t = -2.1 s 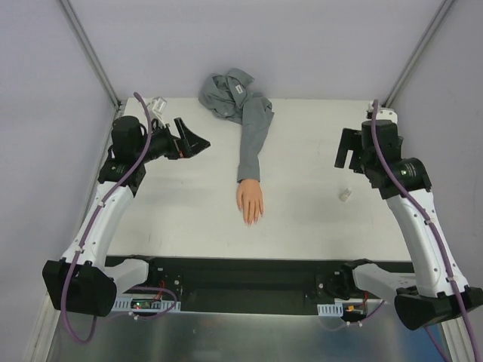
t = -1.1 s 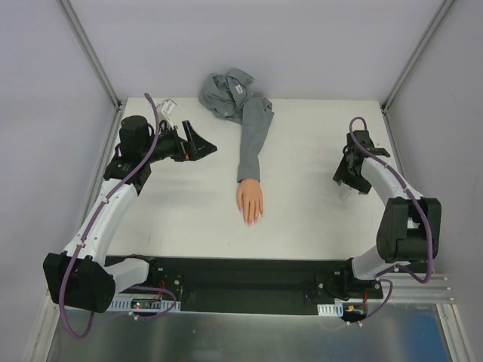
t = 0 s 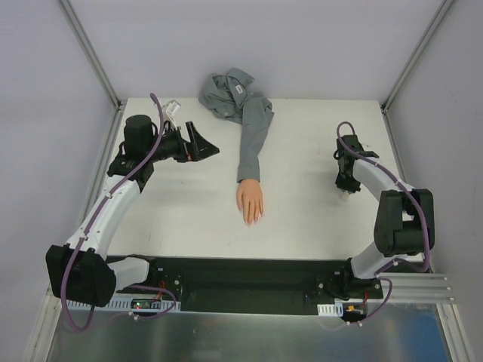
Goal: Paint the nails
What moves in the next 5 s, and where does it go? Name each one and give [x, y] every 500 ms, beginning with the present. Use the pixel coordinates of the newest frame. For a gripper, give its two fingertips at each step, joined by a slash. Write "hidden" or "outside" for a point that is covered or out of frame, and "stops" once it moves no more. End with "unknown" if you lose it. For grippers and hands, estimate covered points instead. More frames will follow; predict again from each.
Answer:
clear nail polish bottle: [344, 197] [294, 200] [258, 206] [243, 208] [239, 207] [239, 207] hidden hidden hidden hidden [223, 191]
robot's left gripper: [203, 148]/[219, 148] [232, 165]/[243, 173] [249, 192]/[247, 206] [248, 205]/[245, 217] [248, 208]/[246, 214] [247, 208]/[246, 213] [241, 189]/[243, 193] [223, 172]/[226, 175] [219, 170]/[223, 173] [218, 171]/[222, 174] [236, 191]/[237, 196]
robot's right gripper: [347, 191]/[350, 191] [284, 186]/[287, 185] [259, 206]/[260, 204] [244, 202]/[244, 199] [242, 203]/[243, 200] [242, 202]/[243, 199] [239, 187]/[251, 179] [220, 162]/[238, 161] [213, 156]/[225, 157] [214, 158]/[218, 159] [222, 180]/[224, 178]

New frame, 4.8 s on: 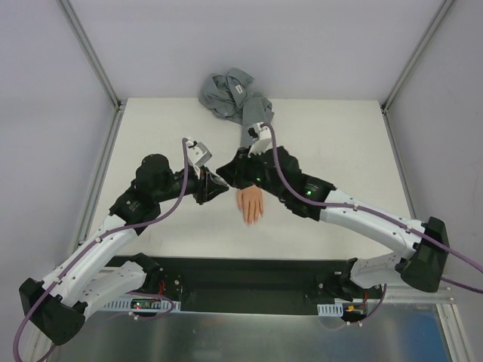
clear nail polish bottle: [219, 183] [230, 206] hidden hidden hidden [225, 189] [229, 201] hidden hidden hidden hidden
robot's left gripper: [227, 182]/[230, 186] [238, 206]/[237, 211] [232, 186]/[234, 191] [225, 174]/[228, 178] [222, 172]/[225, 176] [229, 183]/[231, 187] [239, 203]/[239, 208] [240, 198]/[240, 203] [230, 177]/[233, 182] [225, 175]/[228, 179] [226, 179]/[229, 183]
robot's right gripper: [218, 170]/[222, 169] [224, 197]/[223, 193] [218, 183]/[231, 172] [213, 167]/[232, 165] [214, 164]/[226, 164] [222, 172]/[226, 172] [223, 193]/[224, 190] [220, 199]/[231, 182] [221, 169]/[242, 164] [215, 168]/[230, 166] [221, 170]/[223, 169]

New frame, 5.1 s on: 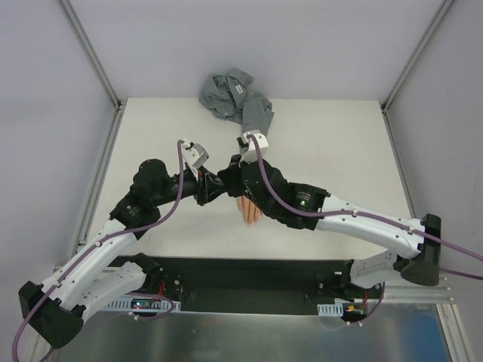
clear nail polish bottle: hidden [230, 212] [230, 204] [221, 188] hidden [229, 196] [234, 210] [229, 195] [224, 180] [223, 183] [232, 203]
white brush cap: hidden [229, 199] [232, 195] hidden hidden hidden hidden hidden [225, 173] hidden hidden
robot's left gripper: [228, 181]/[231, 185] [238, 210]/[237, 215] [238, 198]/[239, 203] [232, 183]/[235, 188] [229, 179]/[232, 184] [238, 195]/[239, 200] [241, 210]/[240, 216] [234, 183]/[236, 188] [230, 178]/[233, 183] [230, 179]/[233, 184] [240, 206]/[239, 211]
robot's right gripper: [223, 171]/[224, 171] [227, 198]/[227, 196] [231, 197]/[240, 183] [224, 169]/[245, 161] [218, 170]/[226, 168] [224, 185]/[225, 183] [229, 201]/[229, 197] [233, 185]/[250, 171] [226, 166]/[244, 161] [221, 171]/[231, 167] [226, 196]/[227, 193]

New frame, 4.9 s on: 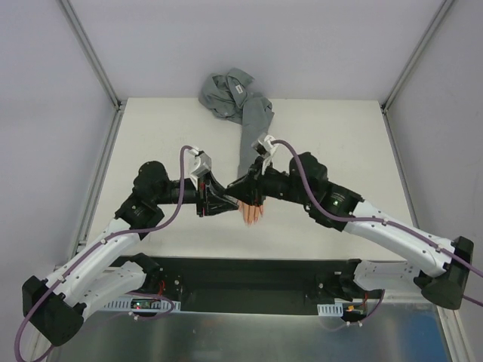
clear nail polish bottle: [232, 201] [232, 211] hidden hidden [220, 185] [232, 208] hidden hidden [226, 195] [231, 208] [231, 205]
white brush cap: hidden [234, 200] hidden hidden hidden hidden [232, 183] hidden hidden hidden hidden
robot's left gripper: [239, 199]/[239, 204] [240, 216]/[238, 221] [231, 182]/[234, 186] [225, 178]/[229, 182] [228, 183]/[231, 187] [241, 210]/[240, 215] [241, 202]/[241, 207] [233, 186]/[235, 191] [235, 195]/[236, 200] [239, 208]/[238, 213] [238, 204]/[238, 209]
robot's right gripper: [226, 189]/[227, 187] [227, 210]/[228, 201] [222, 175]/[243, 164] [212, 166]/[226, 162] [219, 170]/[222, 169] [224, 199]/[224, 196] [220, 204]/[230, 185] [219, 173]/[237, 165] [220, 182]/[222, 181] [222, 201]/[229, 185] [225, 197]/[241, 178]

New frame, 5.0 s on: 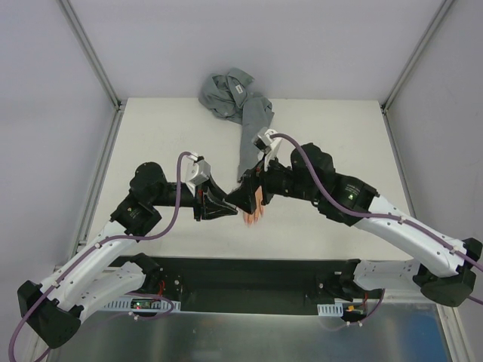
clear nail polish bottle: [231, 205] [231, 204] [231, 204] [231, 203] [232, 201] [233, 200] [233, 200] [233, 196] [221, 181] [211, 171] [213, 172]
white brush cap: hidden hidden hidden hidden hidden hidden hidden [239, 187] [246, 177] hidden hidden
robot's left gripper: [238, 204]/[238, 209] [238, 203]/[238, 209] [238, 203]/[238, 209] [238, 203]/[238, 209] [239, 201]/[239, 207] [240, 201]/[240, 207] [240, 201]/[241, 206] [240, 198]/[241, 203] [224, 177]/[227, 181] [214, 170]/[219, 173] [217, 171]/[221, 174]
robot's right gripper: [226, 196]/[242, 178] [231, 194]/[241, 183] [230, 193]/[236, 186] [229, 191]/[231, 189] [233, 187]/[235, 184] [234, 186]/[236, 183] [235, 185]/[237, 182] [238, 181]/[240, 178] [257, 168]/[260, 166] [257, 195]/[260, 194] [247, 215]/[250, 213]

